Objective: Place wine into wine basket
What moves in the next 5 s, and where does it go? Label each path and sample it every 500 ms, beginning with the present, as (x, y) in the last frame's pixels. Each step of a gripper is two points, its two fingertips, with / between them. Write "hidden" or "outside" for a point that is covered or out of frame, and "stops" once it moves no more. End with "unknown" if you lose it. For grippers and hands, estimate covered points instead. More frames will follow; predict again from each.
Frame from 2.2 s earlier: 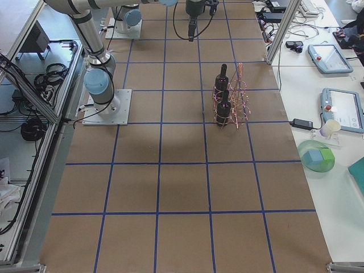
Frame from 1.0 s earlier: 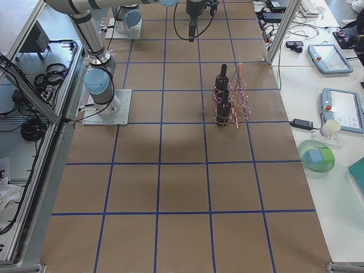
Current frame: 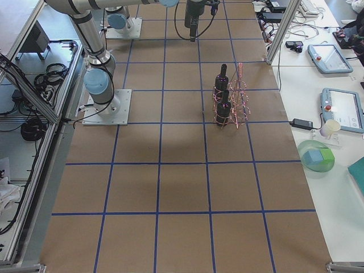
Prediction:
dark wine bottle: (189, 13) (182, 23) (176, 29) (174, 32) (175, 32) (174, 33) (174, 34) stops
robot's left gripper: outside (182, 6)/(185, 8) (176, 11)/(180, 14) (174, 15)/(177, 17) (174, 16)/(178, 18) (175, 17)/(178, 19) (174, 18)/(178, 20) (173, 18)/(177, 21) (173, 17)/(179, 20) (177, 1)/(184, 7) outside

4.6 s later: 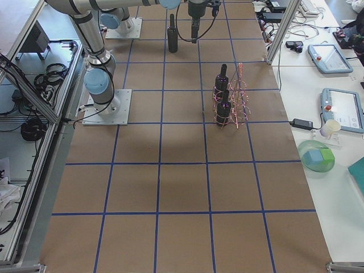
robot's left gripper: outside/(185, 1) outside outside stops
robot's right gripper: (196, 31)/(194, 43) (195, 36)/(194, 47) (194, 34)/(193, 45) (187, 16)/(186, 26) (179, 5)/(178, 14) (175, 5)/(173, 14) (173, 10)/(171, 18) (174, 14)/(172, 22) (173, 18)/(172, 25) stops

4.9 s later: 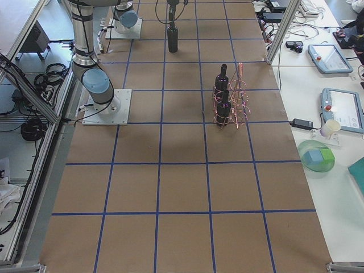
dark wine bottle: (172, 36) (172, 36) (172, 36) (175, 35) (181, 34) (187, 39) (194, 44) (198, 54) (204, 67) (211, 74) (220, 77)
robot's right gripper: (172, 20)/(171, 26) (172, 21)/(171, 26) (171, 22)/(170, 25) (172, 22)/(172, 24) (181, 21)/(180, 24) (187, 22)/(187, 26) (193, 29)/(193, 32) (197, 36)/(198, 40) (201, 51)/(203, 55) (212, 57)/(214, 61) (221, 61)/(223, 65)

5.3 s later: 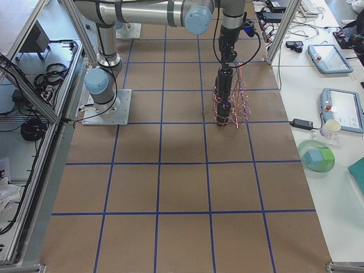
dark wine bottle: (225, 78) (228, 81) (229, 82) (228, 83) (226, 84) (225, 85) (224, 87) (225, 90) (225, 93) (224, 95) (223, 97)
robot's right gripper: (224, 63)/(227, 67) (227, 66)/(229, 70) (228, 69)/(230, 73) (226, 69)/(229, 73) (225, 70)/(227, 74) (223, 71)/(226, 75) (224, 73)/(227, 77) (226, 76)/(229, 80) (226, 78)/(229, 82) (224, 80)/(227, 84) (223, 83)/(226, 87)

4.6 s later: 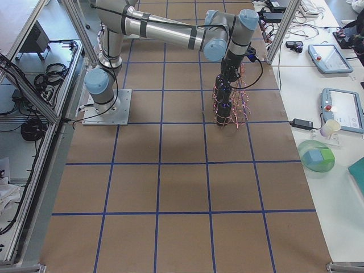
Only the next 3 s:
robot's right gripper: (224, 81)/(227, 85) (223, 83)/(225, 87) (222, 76)/(228, 85) (216, 58)/(222, 69) (205, 36)/(208, 48) (200, 34)/(203, 44) (200, 36)/(202, 46)

